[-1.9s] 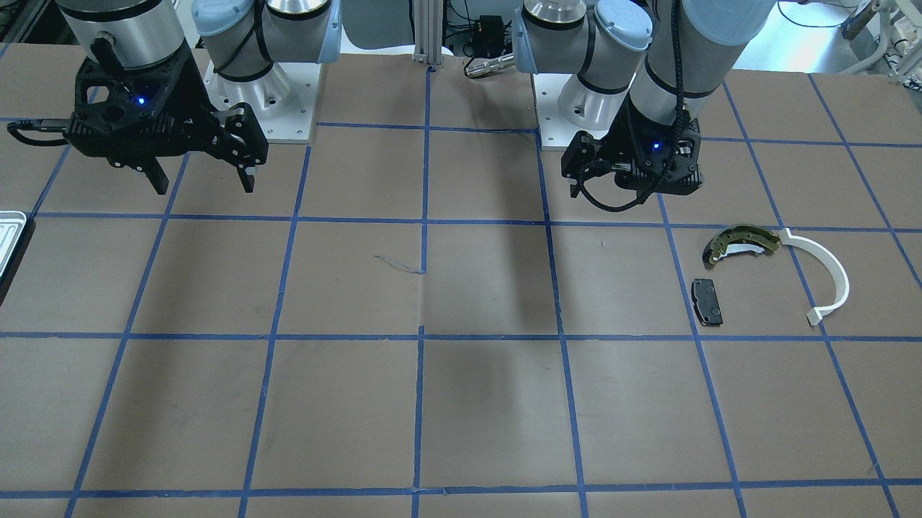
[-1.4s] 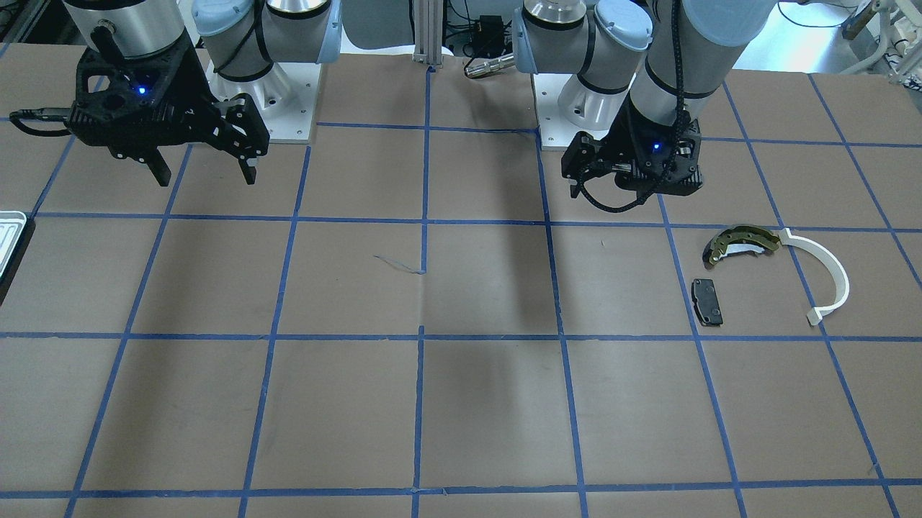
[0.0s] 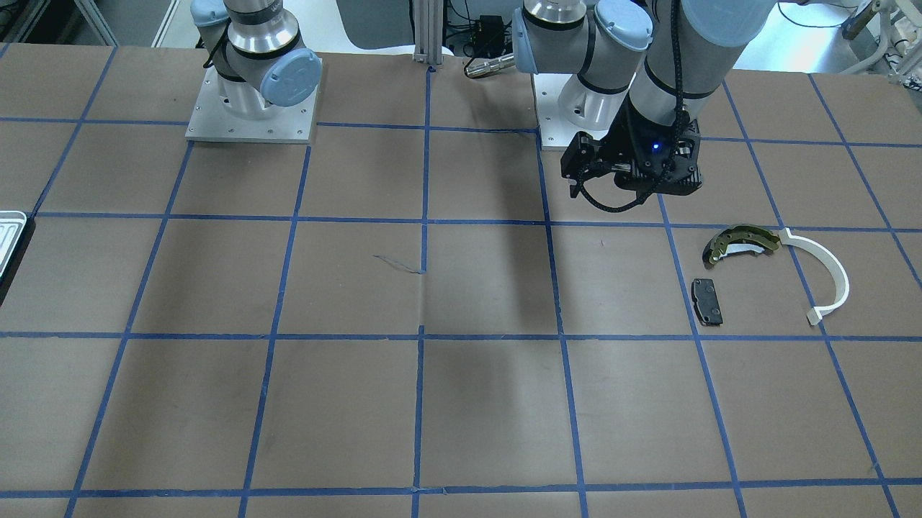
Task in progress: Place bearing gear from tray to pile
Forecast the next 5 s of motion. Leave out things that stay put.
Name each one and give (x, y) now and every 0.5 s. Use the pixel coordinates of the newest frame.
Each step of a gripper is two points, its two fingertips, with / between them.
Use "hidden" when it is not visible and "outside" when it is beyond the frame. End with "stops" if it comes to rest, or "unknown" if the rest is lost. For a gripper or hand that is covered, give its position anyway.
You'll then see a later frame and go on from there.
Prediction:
robot's right gripper: outside outside outside outside outside outside outside outside outside (213, 314)/(197, 314) (379, 307)/(365, 308)

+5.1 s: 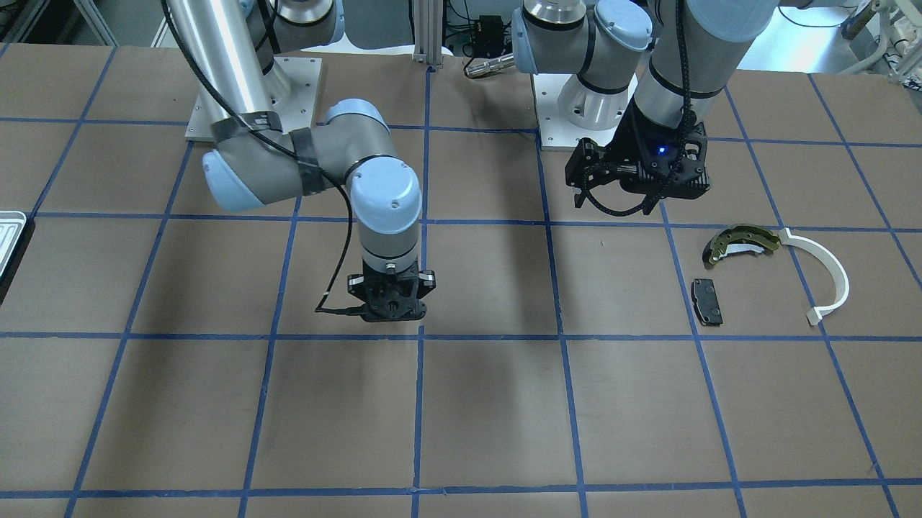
robot's left gripper: (640, 212)/(578, 206) (636, 216)/(576, 210) (639, 214)/(579, 210) (600, 232)/(541, 226) (510, 267)/(456, 257) (474, 292)/(424, 281) (465, 302)/(427, 294) (461, 308)/(427, 300) (450, 306)/(438, 303) (478, 312)/(465, 309) (605, 330)/(590, 327)
robot's right gripper: (395, 306)/(381, 307) (443, 297)/(429, 297) (398, 310)/(348, 311) (178, 315)/(112, 335) (9, 269)/outside outside (4, 254)/outside (2, 261)/outside outside stops

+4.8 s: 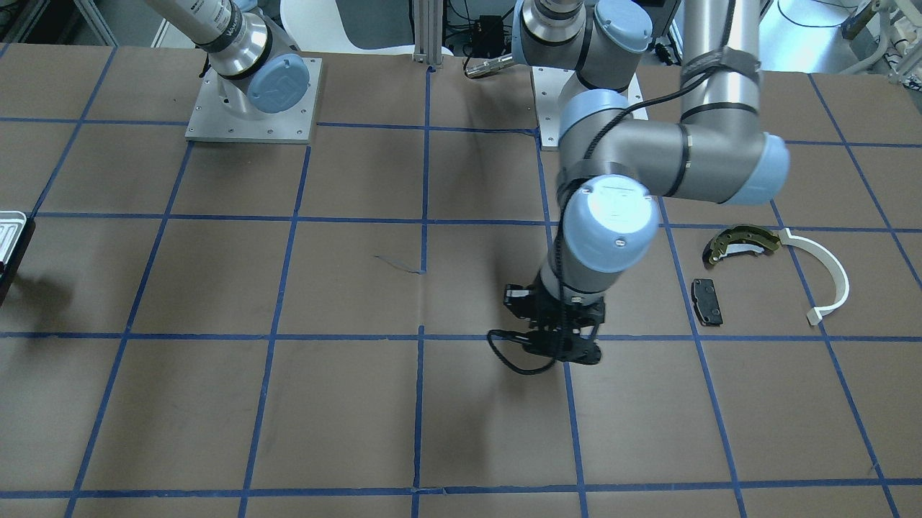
robot's left gripper: (546, 325)/(532, 322) (707, 331)/(692, 329) (809, 301)/(795, 299) (816, 281)/(805, 280) (797, 288)/(787, 288) (782, 288)/(771, 288) (802, 287)/(769, 286) (812, 294)/(764, 290) (745, 321)/(685, 318) (632, 328)/(575, 330) (578, 326)/(525, 325)
robot's right gripper: outside outside outside outside (135, 336)/(116, 338) (360, 318)/(344, 318) (458, 294)/(440, 295) (411, 296)/(361, 298) (243, 240)/(175, 246) (211, 168)/(133, 175) (258, 167)/(180, 176)

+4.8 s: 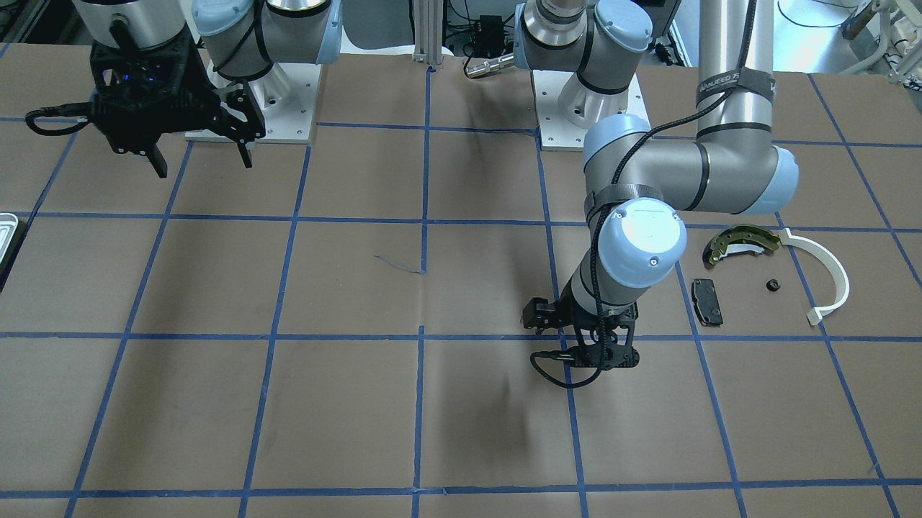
robot's left gripper: (595, 329)/(540, 329) (563, 320)/(513, 317) (549, 316)/(506, 313) (542, 317)/(509, 315) (532, 317)/(519, 316) (579, 323)/(565, 322) (716, 314)/(703, 313) (774, 295)/(762, 294) stops
robot's right gripper: (245, 164)/(167, 173) (271, 178)/(195, 188) (263, 187)/(187, 193) stops

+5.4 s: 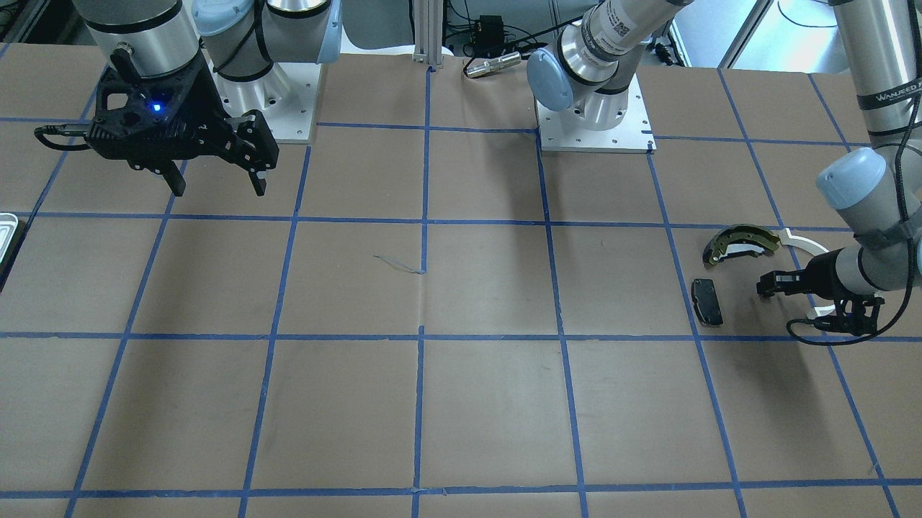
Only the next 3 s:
robot's left gripper: (782, 289)/(758, 288) (800, 286)/(758, 285) (801, 290)/(747, 289) (755, 266)/(692, 262) (675, 227)/(608, 227) (649, 215)/(583, 210) (652, 211)/(585, 205)

